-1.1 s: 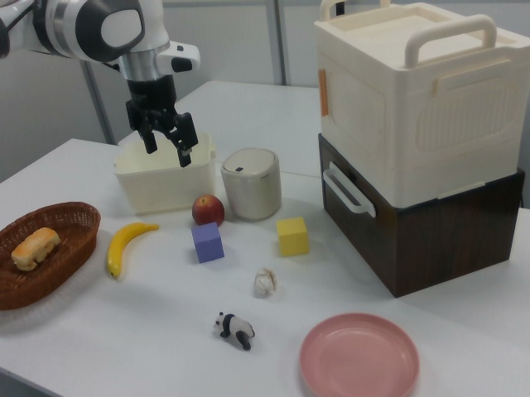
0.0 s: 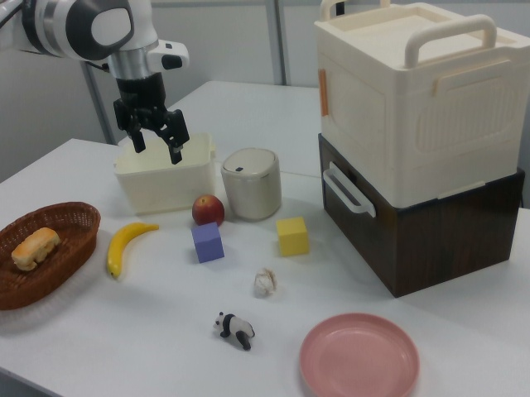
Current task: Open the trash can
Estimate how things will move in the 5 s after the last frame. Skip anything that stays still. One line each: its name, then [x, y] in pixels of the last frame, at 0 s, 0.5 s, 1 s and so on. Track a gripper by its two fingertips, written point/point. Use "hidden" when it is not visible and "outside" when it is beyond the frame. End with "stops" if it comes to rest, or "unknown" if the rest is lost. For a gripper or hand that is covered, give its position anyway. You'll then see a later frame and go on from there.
gripper: [178, 162]/[145, 152] [179, 162]/[146, 153] [179, 162]/[146, 153] [175, 165]/[152, 158] [164, 165]/[164, 165] [180, 159]/[180, 158] [216, 149]/[216, 149] [240, 151]/[239, 150] [243, 163]/[242, 163] stops

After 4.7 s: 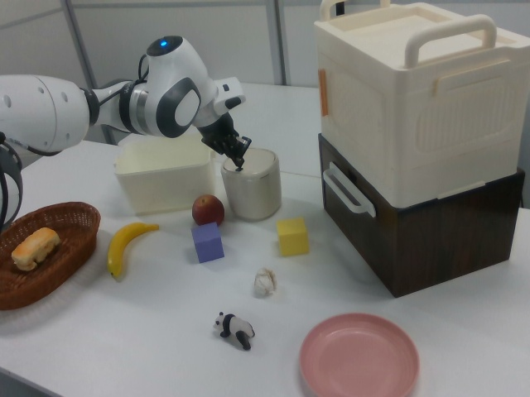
cream trash can: [252, 184] [252, 184] [252, 184] [252, 184] [252, 184] [253, 184] [253, 179] [253, 174] stops
gripper: [243, 165]/[243, 165] [244, 165]/[244, 165] [244, 169]/[244, 169] [244, 169]/[244, 169] [244, 169]/[244, 169] [247, 157]/[247, 157] [239, 131]/[238, 131] [198, 148]/[197, 148] [179, 154]/[162, 150] [189, 153]/[156, 146] [189, 155]/[156, 148]

